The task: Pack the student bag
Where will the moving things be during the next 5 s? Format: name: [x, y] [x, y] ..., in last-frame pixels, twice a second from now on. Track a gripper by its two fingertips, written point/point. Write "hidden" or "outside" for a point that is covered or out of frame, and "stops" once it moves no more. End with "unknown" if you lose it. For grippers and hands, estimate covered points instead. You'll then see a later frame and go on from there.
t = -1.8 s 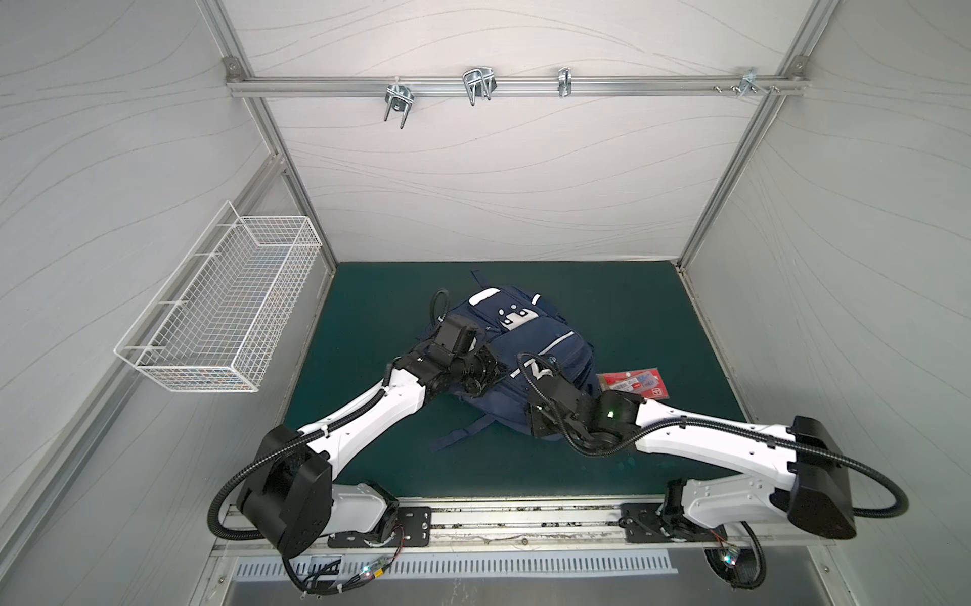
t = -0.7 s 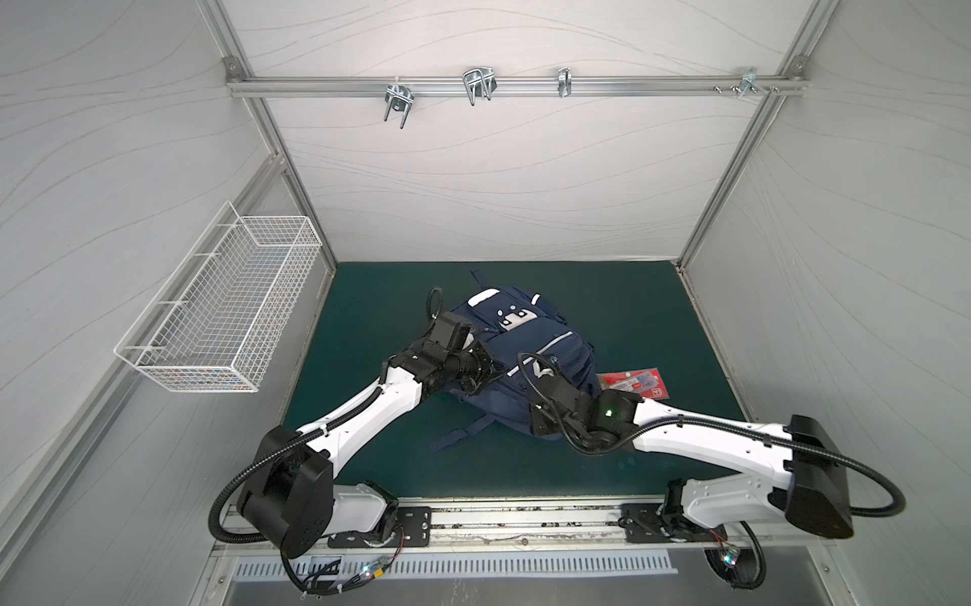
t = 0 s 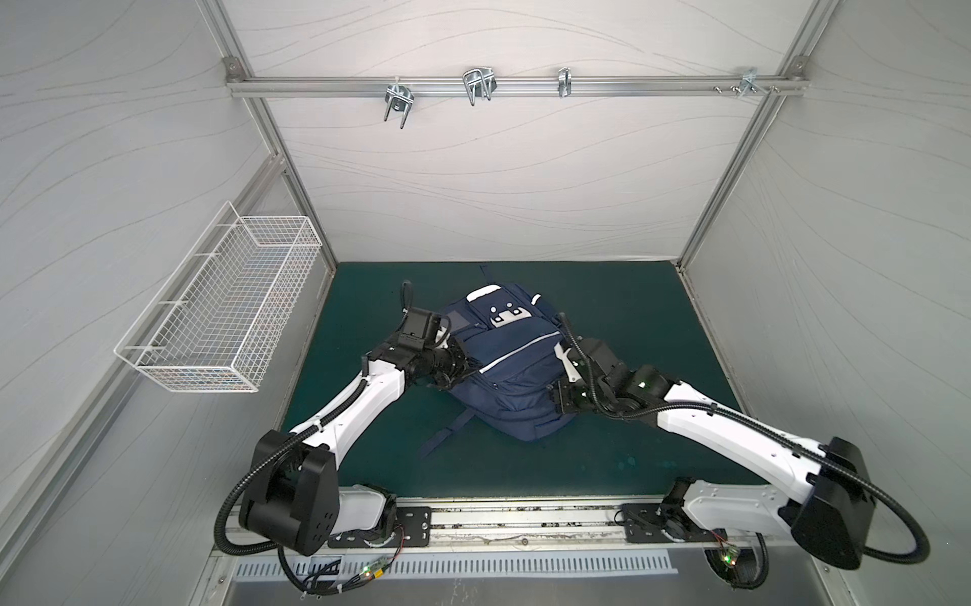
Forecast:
navy blue backpack: [507, 359] [497, 366] [490, 371] stops
left gripper: [467, 376]/[470, 370] [452, 393]/[457, 386] [446, 405]/[451, 398] [450, 408]/[455, 402] [447, 390]/[451, 384] [452, 389]/[457, 382] [465, 401]/[471, 394] stops
right gripper: [555, 400]/[554, 392] [512, 411]/[509, 404] [483, 417]/[480, 411] [490, 413]/[487, 407] [518, 406]/[516, 400] [529, 404]/[527, 398] [517, 407]/[514, 401] [538, 393]/[536, 387] [547, 374]/[545, 368] [550, 366]/[548, 360] [560, 361]/[559, 350]

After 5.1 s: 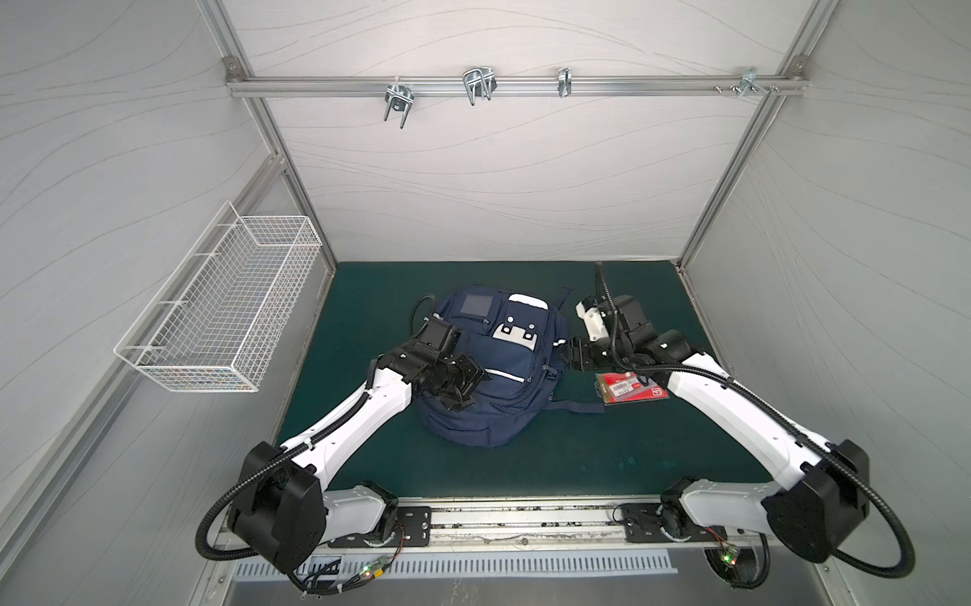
left gripper: [470, 394]/[476, 388] [464, 395]/[470, 389] [460, 395]/[466, 388] [461, 388]/[467, 382] [460, 374]/[464, 368] stops
right gripper: [563, 359]/[563, 347] [536, 372]/[534, 362] [516, 381]/[513, 374] [525, 377]/[523, 370] [543, 364]/[542, 356] [539, 348]/[537, 341] [536, 364]/[534, 358] [532, 368]/[531, 362] [528, 374]/[526, 368] [527, 383]/[525, 377] [527, 385]/[525, 379]

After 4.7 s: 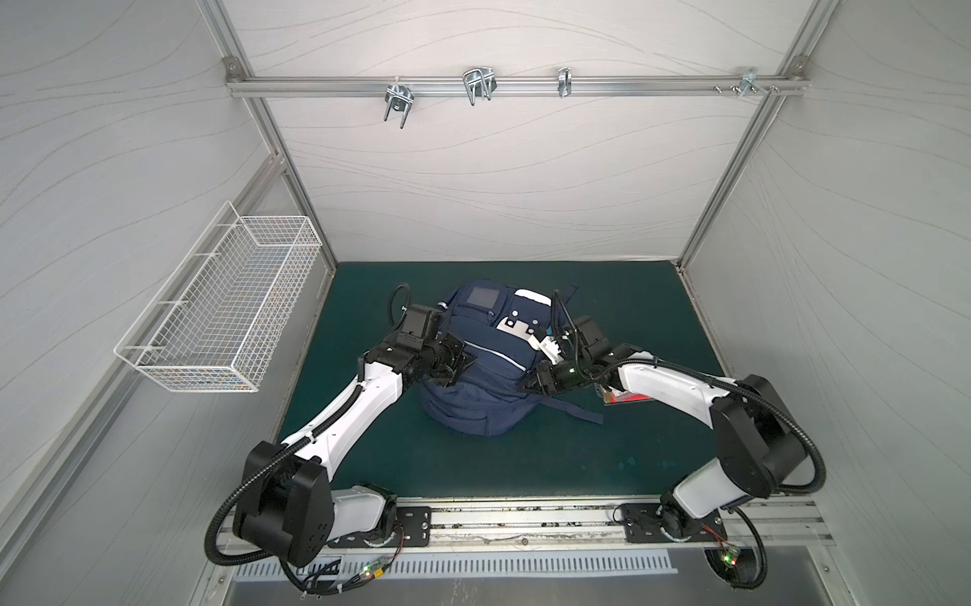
left gripper: [460, 373]/[464, 367] [460, 373]/[464, 367] [460, 373]/[464, 367] [460, 373]/[464, 367] [460, 373]/[464, 367] [454, 369]/[459, 363] [448, 364]/[451, 358] [441, 359]/[444, 352] [440, 364]/[443, 358] [440, 373]/[443, 367] [452, 371]/[455, 364]
right gripper: [526, 386]/[525, 380] [527, 384]/[526, 378] [528, 381]/[526, 375] [526, 383]/[524, 377] [527, 386]/[526, 380] [522, 390]/[520, 383] [515, 394]/[513, 388] [508, 398]/[505, 392] [494, 390]/[491, 384] [478, 380]/[475, 374] [506, 373]/[503, 367]

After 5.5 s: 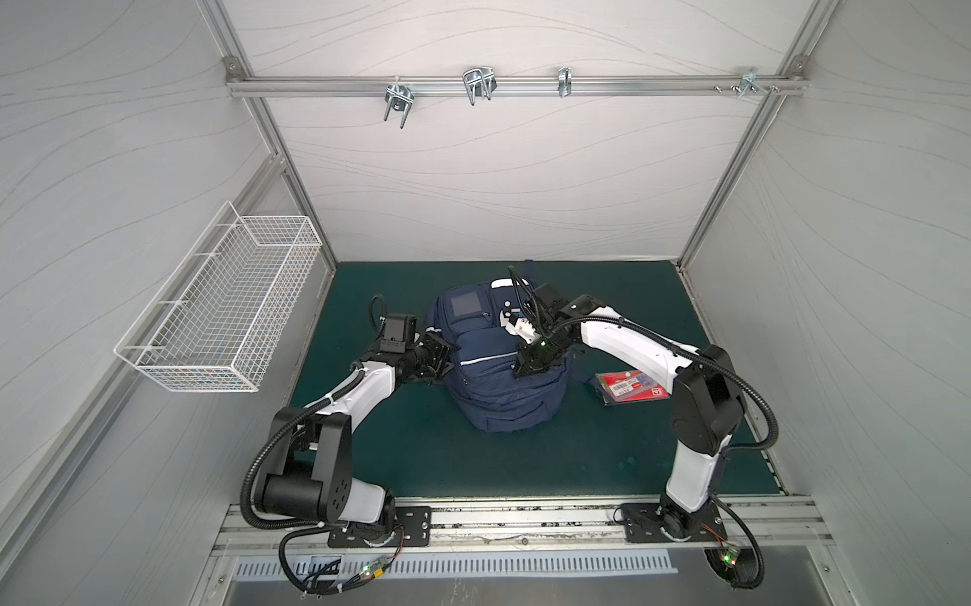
left gripper: [451, 364]/[454, 358] [461, 355]/[464, 349] [460, 355]/[463, 348] [463, 365]/[466, 359] [459, 365]/[462, 359] [462, 358]/[470, 345] [501, 370]/[509, 354] [519, 388]/[529, 372] [513, 382]/[522, 371] [507, 374]/[514, 366] [501, 370]/[507, 364]
right gripper: [516, 374]/[513, 368] [507, 376]/[504, 370] [479, 381]/[476, 375] [493, 383]/[490, 377] [476, 389]/[473, 383] [522, 375]/[516, 367] [597, 373]/[588, 360] [639, 383]/[626, 368] [645, 387]/[631, 372] [644, 386]/[631, 374] [637, 382]/[626, 374]

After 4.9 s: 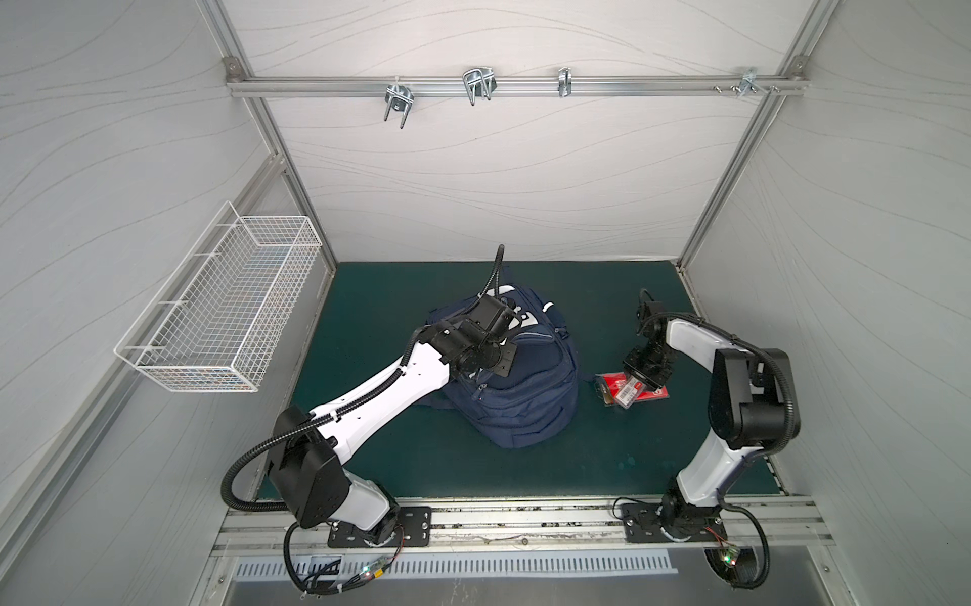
flat red packet: [631, 386] [633, 386] [633, 386] [633, 386] [633, 386] [633, 386] [622, 384] [610, 383] [616, 389] [622, 396] [626, 396]
small clear plastic case: [631, 389] [608, 373] [546, 379] [526, 367] hidden hidden hidden hidden hidden hidden hidden
left gripper: [502, 371]/[508, 365] [498, 365]/[504, 361] [497, 362]/[503, 358] [501, 363]/[507, 358] [501, 366]/[507, 361] [488, 369]/[494, 364] [482, 370]/[489, 365] stops
right gripper: [642, 386]/[631, 377] [617, 365]/[607, 359] [556, 367]/[545, 362] [551, 355]/[542, 347] [607, 352]/[596, 337] [633, 371]/[617, 355] [627, 376]/[608, 363] [606, 374]/[586, 367] [611, 389]/[590, 384] [616, 405]/[594, 401] [619, 409]/[596, 406]

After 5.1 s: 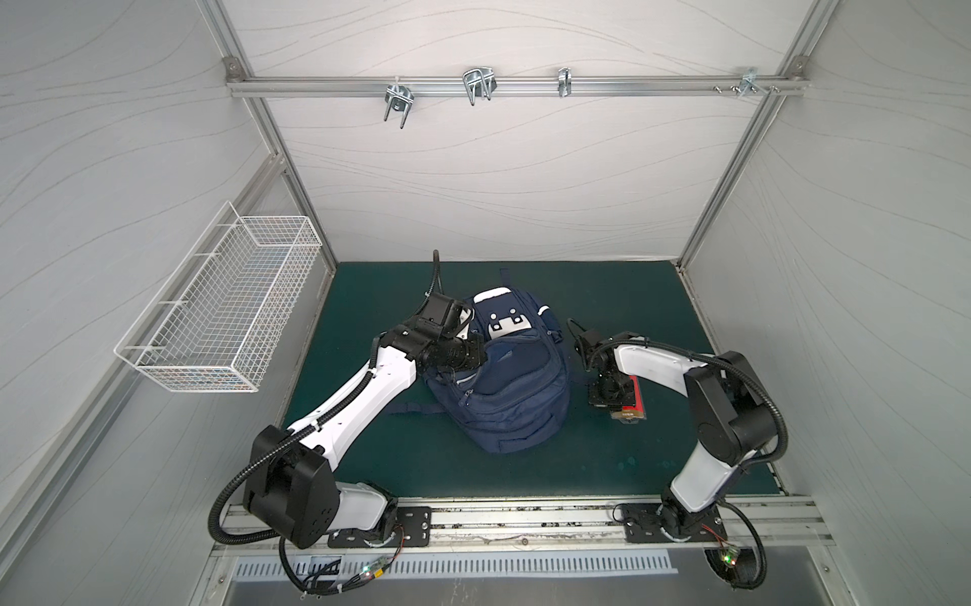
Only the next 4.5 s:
flat red packet: [627, 395] [631, 379] [540, 373] [505, 392] [516, 368] [511, 377] [514, 380] [516, 382] [515, 381] [513, 371]
right gripper: [619, 409]/[596, 406] [625, 394]/[617, 388] [560, 401]/[563, 394] [502, 405]/[505, 395] [511, 379]/[517, 371] [498, 382]/[504, 373] [520, 388]/[523, 373] [556, 396]/[557, 380] [547, 398]/[550, 387] [539, 370]/[540, 363]

